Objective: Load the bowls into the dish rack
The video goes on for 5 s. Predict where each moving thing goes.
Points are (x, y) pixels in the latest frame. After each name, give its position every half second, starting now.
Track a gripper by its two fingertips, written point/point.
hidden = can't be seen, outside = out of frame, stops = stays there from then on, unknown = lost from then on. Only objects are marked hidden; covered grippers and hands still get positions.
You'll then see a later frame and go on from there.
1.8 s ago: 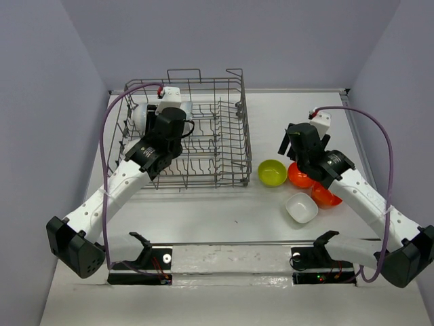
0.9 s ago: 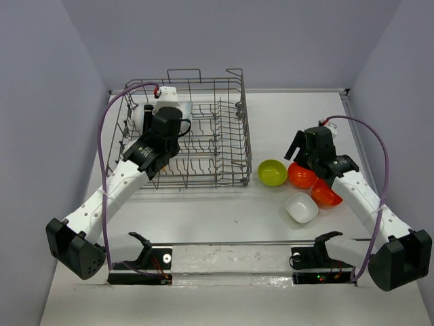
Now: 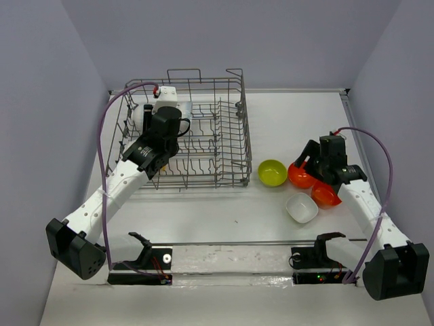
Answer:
round red-orange bowl: (302, 175) (302, 175) (302, 175) (302, 175) (302, 175) (302, 175) (302, 175) (301, 173) (297, 173) (305, 148) (269, 117)
robot's left gripper: (148, 120)/(159, 120) (148, 120)/(158, 121) (149, 121)/(159, 121) (149, 121)/(160, 121) (150, 121)/(160, 121) (150, 121)/(160, 121) (150, 121)/(160, 121) (150, 121)/(161, 121) (150, 121)/(161, 121) (152, 122)/(164, 123) (162, 109)/(178, 110)
robot's right gripper: (296, 162)/(312, 171) (289, 171)/(301, 177) (290, 172)/(302, 178) (292, 172)/(304, 179) (297, 171)/(311, 180) (302, 173)/(315, 183) (305, 176)/(316, 184) (306, 180)/(312, 185) (307, 183)/(308, 184) (314, 166)/(314, 166) (287, 109)/(287, 109)

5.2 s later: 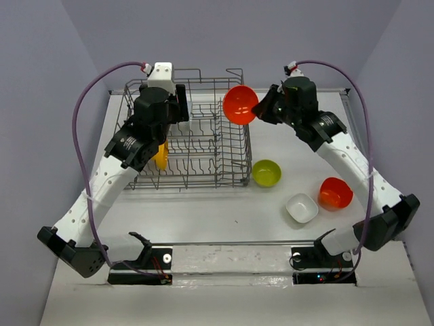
round red-orange bowl: (241, 105) (213, 112) (207, 110) (203, 112) (198, 114) (192, 115) (185, 119) (178, 126) (172, 134) (174, 137) (171, 135)
robot's left gripper: (165, 101)/(184, 101) (178, 103)/(197, 104) (184, 110)/(199, 110) (188, 111)/(188, 111) (185, 112)/(185, 112) (170, 115)/(170, 115) (168, 117)/(168, 117) (168, 125)/(168, 125) (166, 134)/(166, 134) (168, 137)/(168, 137) (164, 134)/(164, 134)
robot's right gripper: (256, 108)/(256, 108) (227, 115)/(227, 115) (221, 110)/(221, 110) (219, 112)/(219, 112) (213, 112)/(223, 112) (242, 113)/(258, 113) (251, 138)/(268, 137) (248, 140)/(265, 139) (246, 142)/(262, 141) stops

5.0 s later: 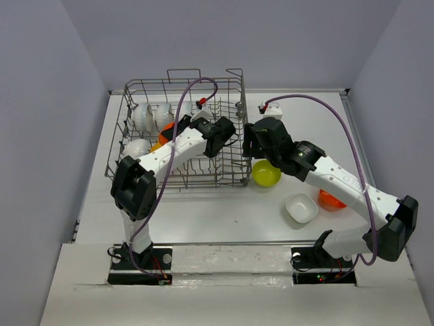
round red-orange bowl: (170, 135) (171, 136) (172, 137) (173, 137) (174, 139) (175, 141) (176, 141) (176, 142) stops
robot's left gripper: (163, 134)/(163, 134) (165, 134)/(165, 134) (166, 134)/(166, 134) (168, 134)/(168, 134) (171, 135)/(171, 135) (175, 136)/(175, 136) (177, 136)/(177, 136) (177, 137)/(177, 137) (177, 138)/(178, 138) (177, 139)/(180, 142) (177, 141)/(181, 144)

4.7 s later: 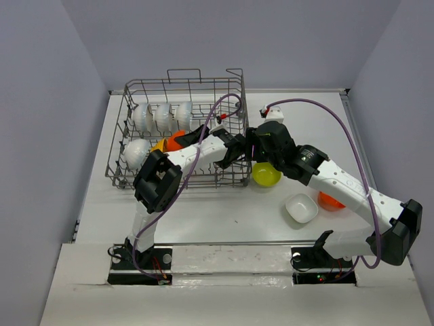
round red-orange bowl: (177, 144) (177, 145) (178, 145) (183, 149) (184, 152) (184, 153) stops
robot's left gripper: (177, 140)/(181, 143) (177, 142)/(182, 146) (178, 143)/(182, 146) (179, 148)/(183, 151) (180, 151)/(185, 154) (179, 152)/(186, 156) (179, 153)/(187, 157) (179, 154)/(187, 158) (178, 154)/(187, 158) (180, 153)/(189, 157) (179, 149)/(190, 153)
robot's right gripper: (245, 148)/(261, 147) (245, 148)/(261, 147) (246, 148)/(261, 147) (246, 149)/(261, 148) (246, 150)/(262, 148) (247, 151)/(263, 149) (247, 151)/(263, 149) (247, 149)/(263, 147) (246, 146)/(262, 145) (248, 144)/(264, 143) (246, 136)/(263, 135)

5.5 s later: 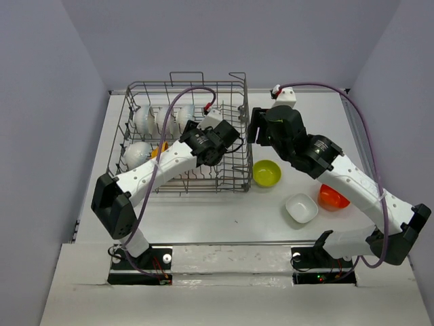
robot's left gripper: (179, 142)/(190, 145) (185, 125)/(198, 126) (199, 110)/(214, 111) (196, 110)/(210, 111) (196, 112)/(210, 113) (197, 113)/(211, 114) (199, 114)/(213, 115) (201, 115)/(215, 116) (204, 118)/(218, 120) (206, 123)/(220, 126) (208, 122)/(221, 125)
robot's right gripper: (250, 126)/(267, 126) (286, 117)/(307, 122) (302, 141)/(321, 147) (293, 154)/(310, 159) (289, 160)/(305, 166) (287, 161)/(302, 167) (281, 165)/(294, 170) (277, 171)/(287, 175) (275, 172)/(283, 175) (273, 164)/(279, 167) (273, 164)/(278, 166)

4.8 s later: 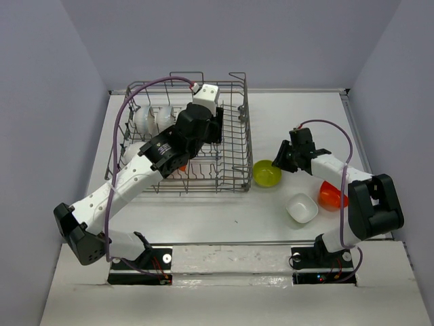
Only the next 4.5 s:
lime green bowl: (267, 173) (266, 172) (265, 172) (269, 149) (272, 125) (265, 112) (244, 114) (243, 117) stops
robot's left gripper: (207, 122)/(221, 125) (209, 122)/(223, 126) (211, 123)/(224, 127) (218, 124)/(231, 129) (226, 119)/(243, 129) (242, 124)/(255, 140) (243, 132)/(254, 150) (243, 130)/(252, 146) (243, 131)/(249, 140) (248, 135)/(251, 140)
robot's right gripper: (273, 164)/(279, 167) (274, 164)/(278, 166) (275, 166)/(278, 168) (281, 168)/(281, 168) (295, 126)/(295, 126) (272, 115)/(272, 115) (262, 111)/(262, 111) (260, 115)/(260, 115) stops

